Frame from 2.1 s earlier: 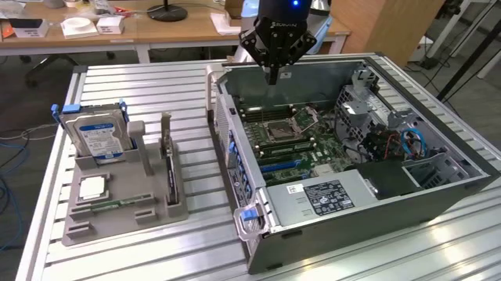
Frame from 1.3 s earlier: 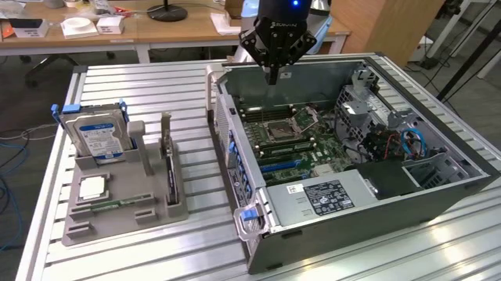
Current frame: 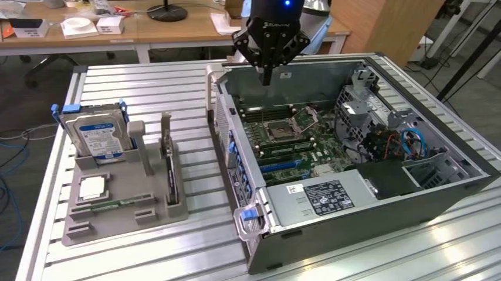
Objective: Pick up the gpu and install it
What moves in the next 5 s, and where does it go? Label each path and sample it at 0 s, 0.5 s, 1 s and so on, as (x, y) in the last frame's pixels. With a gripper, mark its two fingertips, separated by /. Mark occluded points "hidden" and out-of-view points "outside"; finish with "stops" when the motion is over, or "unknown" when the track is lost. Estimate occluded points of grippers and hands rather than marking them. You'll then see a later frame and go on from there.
gripper: (264, 84)/(263, 84) (260, 85)/(260, 85) (258, 85)/(257, 85) (255, 86)/(255, 86) (254, 86)/(253, 86) (252, 87)/(251, 87) (250, 87)/(249, 87) (247, 88)/(247, 88) (245, 88)/(245, 88) (243, 88)/(242, 88) (240, 89)/(240, 89)

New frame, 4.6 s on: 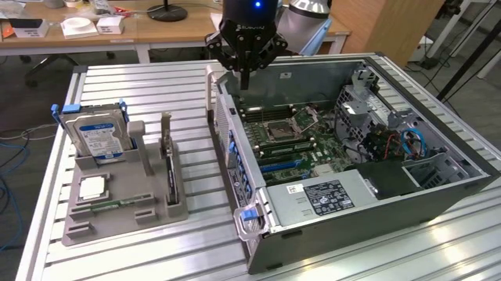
gripper: (242, 89)/(242, 89) (240, 89)/(239, 89) (237, 89)/(237, 89) (234, 90)/(234, 90) (232, 91)/(231, 91) (229, 91)/(229, 91) (227, 92)/(227, 92) (225, 92)/(224, 92) (222, 93)/(222, 93) (219, 93)/(218, 93) (214, 94)/(213, 94)

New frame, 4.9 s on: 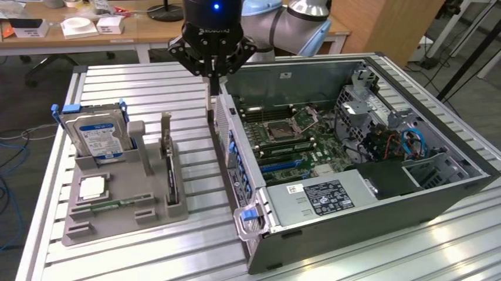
gripper: (215, 94)/(214, 94) (209, 95)/(209, 95) (204, 96)/(204, 96) (199, 96)/(199, 96) (195, 97)/(194, 97) (190, 98)/(190, 98) (185, 98)/(185, 98) (179, 99)/(179, 99) (172, 100)/(172, 100) (166, 101)/(166, 101) (165, 101)/(165, 101)

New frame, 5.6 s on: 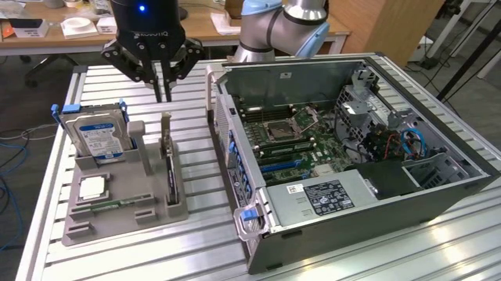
gripper: (167, 101)/(163, 101) (172, 100)/(157, 101) (177, 99)/(152, 101) (177, 99)/(152, 101) (177, 102)/(152, 104) (177, 106)/(153, 108) (177, 109)/(153, 112) (177, 110)/(153, 113) (177, 111)/(153, 114) (177, 111)/(153, 114) (181, 109)/(149, 113)

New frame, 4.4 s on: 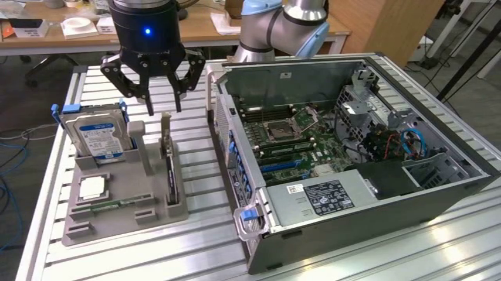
gripper: (177, 111)/(153, 114) (180, 109)/(150, 113) (181, 109)/(149, 113) (181, 110)/(149, 114) (181, 111)/(150, 116) (181, 114)/(150, 118) (181, 117)/(151, 121) (182, 120)/(151, 124) (182, 122)/(152, 127) (182, 125)/(152, 130) (183, 130)/(153, 134)

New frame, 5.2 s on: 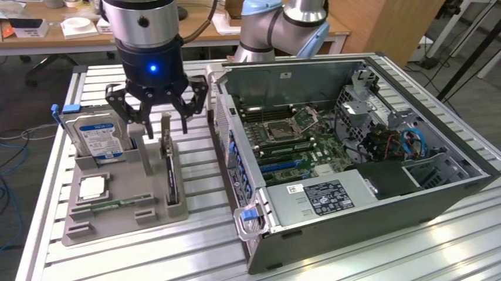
gripper: (183, 131)/(153, 136) (184, 135)/(153, 140) (184, 138)/(153, 143) (184, 140)/(153, 145) (184, 141)/(154, 146) (184, 141)/(154, 146) (184, 142)/(154, 147) (184, 145)/(154, 150) (185, 149)/(155, 154) stops

